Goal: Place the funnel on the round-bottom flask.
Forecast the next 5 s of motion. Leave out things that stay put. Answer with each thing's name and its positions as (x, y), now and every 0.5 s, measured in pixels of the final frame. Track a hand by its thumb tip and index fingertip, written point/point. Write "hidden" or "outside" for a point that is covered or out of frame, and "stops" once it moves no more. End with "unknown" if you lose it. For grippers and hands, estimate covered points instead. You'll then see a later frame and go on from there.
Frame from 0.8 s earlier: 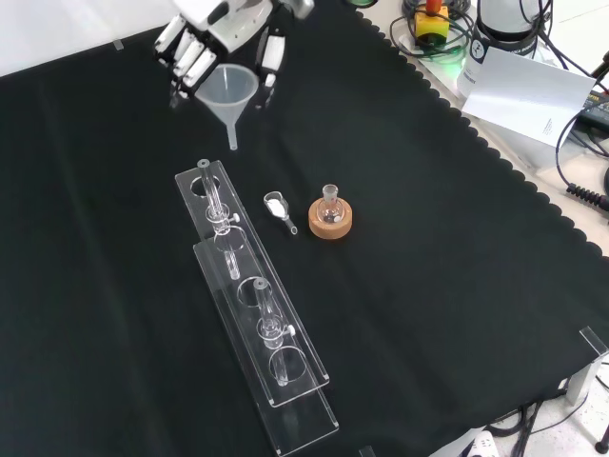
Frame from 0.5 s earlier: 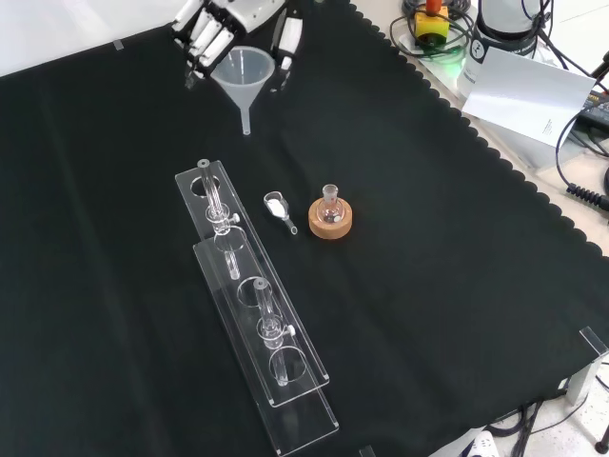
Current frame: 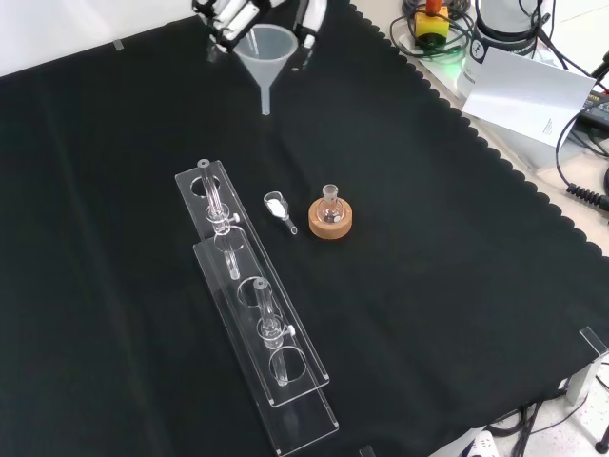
translucent plastic funnel: (265, 57) (316, 64) (334, 80) (344, 106) (345, 125) (344, 137) (339, 141) (336, 143) (334, 145) (333, 149) (332, 154)
white five-fingered robot hand: (297, 70)/(226, 55) (344, 75)/(281, 63) (362, 91)/(302, 81) (371, 117)/(313, 109) (371, 135)/(314, 130) (369, 148)/(313, 143) (364, 152)/(308, 147) (361, 155)/(305, 149) (360, 157)/(303, 152) (359, 160)/(302, 156) (358, 165)/(301, 161)

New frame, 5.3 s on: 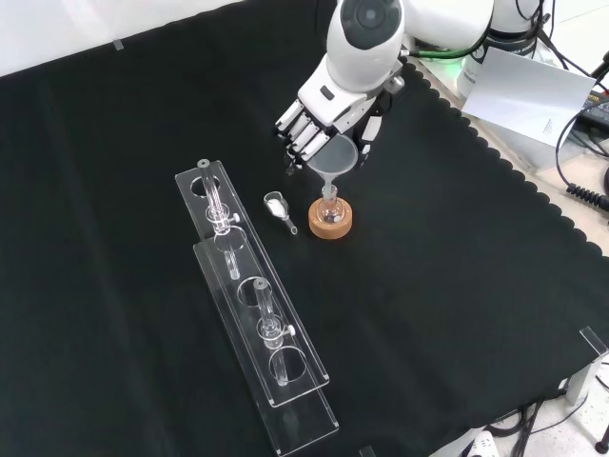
white five-fingered robot hand: (358, 169)/(302, 166) (359, 170)/(302, 168) (360, 171)/(303, 171) (361, 172)/(304, 173) (362, 173)/(305, 174) (363, 173)/(305, 175) (363, 172)/(303, 176) (368, 169)/(300, 174) (373, 158)/(300, 160) (372, 135)/(300, 132) (372, 121)/(301, 115)

